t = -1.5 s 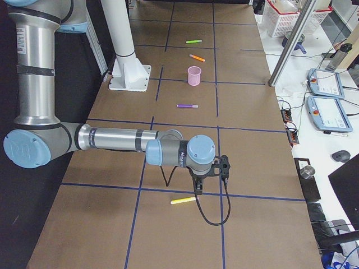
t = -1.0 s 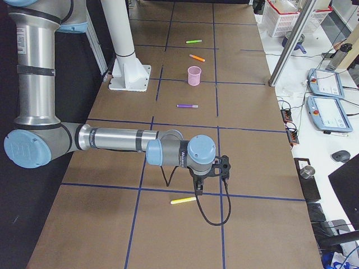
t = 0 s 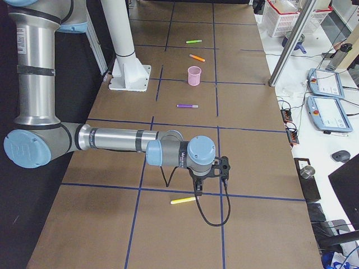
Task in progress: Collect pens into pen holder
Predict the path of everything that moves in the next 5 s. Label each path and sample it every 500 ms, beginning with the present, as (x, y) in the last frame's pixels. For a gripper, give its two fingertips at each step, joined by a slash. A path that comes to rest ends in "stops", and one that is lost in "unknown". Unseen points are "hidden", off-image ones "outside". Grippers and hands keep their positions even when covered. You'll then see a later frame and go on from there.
robot's left gripper: outside outside outside/(202, 4) (206, 10)/(204, 14) (205, 18)/(204, 23) (199, 29)/(200, 35) (196, 35)/(197, 41) (195, 36)/(196, 42) stops

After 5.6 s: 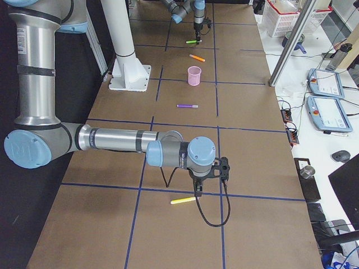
green pen: (194, 41) (194, 41) (196, 40) (200, 36) (202, 38) (203, 43) (204, 49) (202, 56) (200, 63) hidden hidden
robot's left gripper: (196, 41)/(196, 44) (196, 42)/(196, 43) (197, 41)/(197, 42) (202, 35)/(202, 36) (213, 34)/(212, 34) (213, 39)/(212, 40) (208, 47)/(207, 48) (206, 57)/(205, 57) (204, 62)/(202, 62) (203, 64)/(201, 65) (205, 60)/(198, 62)

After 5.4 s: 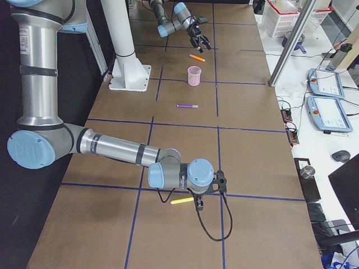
yellow pen: (185, 200) (185, 200) (185, 200) (185, 200) (185, 200) (185, 199) (192, 185) (203, 162) (215, 138) (219, 99) (214, 73)
robot's left gripper: (209, 51)/(202, 54) (209, 43)/(202, 46) (208, 43)/(202, 46) (208, 43)/(202, 46) (208, 43)/(202, 46) (208, 43)/(201, 46) (208, 43)/(201, 46) (208, 44)/(202, 48) stops
robot's right gripper: (195, 182)/(198, 202) (190, 190)/(194, 209) (190, 189)/(195, 207) (189, 190)/(193, 208) (190, 192)/(194, 207) (193, 195)/(194, 200) (196, 189)/(197, 192) (210, 164)/(211, 167) (228, 127)/(228, 130) (232, 90)/(233, 93) (218, 62)/(219, 65)

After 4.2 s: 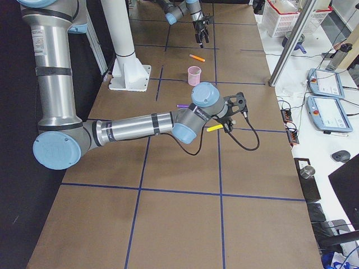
yellow pen: (221, 126) (217, 76) (211, 71) (205, 67) (199, 63) (197, 66) (195, 70) (193, 73) stops
robot's left gripper: (207, 44)/(202, 48) (206, 45)/(202, 50) (206, 46)/(201, 51) (205, 46)/(201, 51) (205, 46)/(201, 52) (205, 47)/(201, 52) (205, 47)/(201, 52) (205, 48)/(201, 53) (202, 50)/(198, 56) (202, 52)/(198, 58) (203, 55)/(200, 62)
robot's right gripper: (234, 111)/(234, 114) (227, 73)/(228, 76) (210, 56)/(210, 59) (204, 53)/(204, 54) (203, 56)/(204, 58) (202, 60)/(202, 62) (198, 59)/(201, 64) (197, 56)/(203, 65) (201, 67)/(205, 76) (204, 76)/(206, 87) (205, 79)/(207, 90)

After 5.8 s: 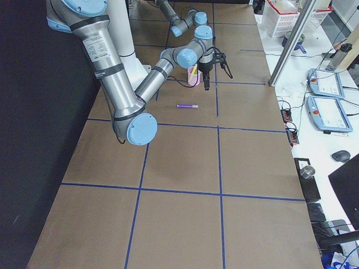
robot's left gripper: (203, 56)/(199, 62) (202, 57)/(199, 62) (202, 57)/(199, 62) (201, 58)/(199, 62) (200, 60)/(199, 61) (201, 57)/(200, 58) (205, 47)/(204, 48) (207, 41)/(206, 42) (204, 50)/(203, 50) (205, 53)/(204, 54) (205, 61)/(204, 61)
robot's right gripper: (206, 79)/(207, 90) (206, 79)/(207, 90) (206, 79)/(207, 90) (206, 78)/(207, 90) (206, 78)/(207, 90) (205, 79)/(206, 91) (205, 84)/(205, 96) (205, 88)/(204, 101) stops

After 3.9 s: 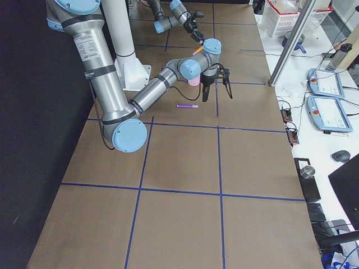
robot's left gripper: (204, 49)/(203, 49) (205, 51)/(204, 51) (206, 60)/(205, 60) (203, 64)/(202, 65) (203, 62)/(199, 64) (203, 56)/(196, 57) (206, 46)/(200, 48) (209, 37)/(203, 40) (210, 33)/(205, 37) stops
robot's right gripper: (205, 89)/(204, 101) (204, 89)/(204, 101) (204, 90)/(203, 102) (204, 90)/(203, 102) (203, 90)/(202, 102) (200, 91)/(200, 102) (195, 93)/(196, 103) (194, 97)/(194, 107) (193, 101)/(194, 111) stops

